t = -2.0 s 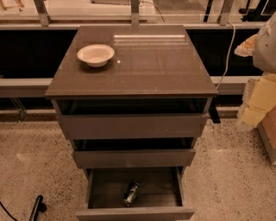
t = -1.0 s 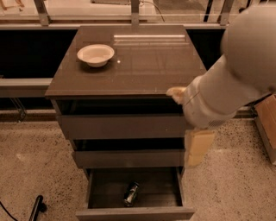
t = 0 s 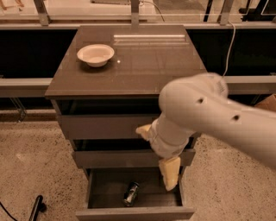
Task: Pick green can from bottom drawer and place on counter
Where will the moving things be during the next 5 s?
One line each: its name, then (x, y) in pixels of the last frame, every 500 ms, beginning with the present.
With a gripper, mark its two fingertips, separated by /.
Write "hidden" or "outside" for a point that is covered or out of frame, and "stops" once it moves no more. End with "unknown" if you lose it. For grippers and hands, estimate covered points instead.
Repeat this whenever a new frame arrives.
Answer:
robot gripper: (136, 131)/(169, 189) (125, 142)/(161, 194) (120, 150)/(157, 194) (118, 157)/(156, 191) (116, 164)/(157, 188) (116, 163)/(155, 186) (119, 167)/(157, 187) (120, 169)/(156, 186) (119, 170)/(155, 186) (115, 178)/(151, 191) (116, 185)/(151, 194)

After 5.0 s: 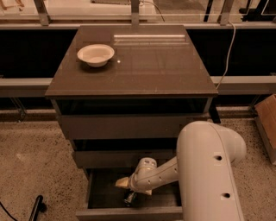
green can: (132, 194) (132, 194) (132, 194) (131, 194) (131, 194) (128, 192) (126, 190) (133, 191) (141, 192) (145, 190) (146, 183)
robot gripper: (116, 185)/(151, 194) (114, 186)/(149, 195) (113, 187)/(147, 196) (115, 189)/(144, 198) (121, 193)/(137, 198) (121, 191)/(134, 196) (119, 189)/(131, 195) (128, 192)/(137, 196) (137, 194)/(142, 198) (143, 193)/(146, 197) (144, 186)/(146, 191)

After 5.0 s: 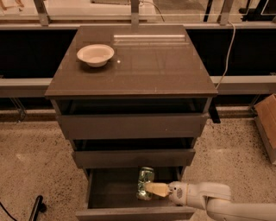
green can: (146, 183) (148, 175) (152, 161) (170, 152) (181, 146) (179, 143) (177, 136) (184, 114) (191, 97) (196, 82) (200, 57)
robot gripper: (144, 186)/(146, 191) (147, 178)/(149, 182) (150, 164)/(152, 168) (168, 154)/(170, 158) (179, 148)/(180, 151) (177, 146)/(179, 148) (176, 139)/(177, 141) (184, 117)/(186, 120) (191, 100)/(192, 103) (197, 85)/(198, 88) (200, 62)/(200, 64)

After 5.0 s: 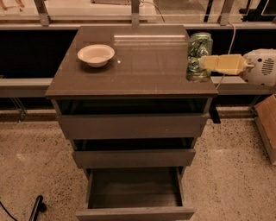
green can: (200, 57) (198, 54) (196, 50) (195, 45) (194, 41) (189, 51) (184, 57) (182, 60) (181, 61) (180, 67) (179, 73)
robot gripper: (200, 62)/(200, 64) (198, 61)/(198, 60) (196, 58)/(198, 54) (195, 55)/(199, 48) (194, 52)/(200, 42) (188, 62)/(195, 52) (183, 69)/(191, 58) (181, 71)/(188, 60) (180, 72)/(187, 61) (179, 81)/(193, 59) (178, 90)/(198, 57)

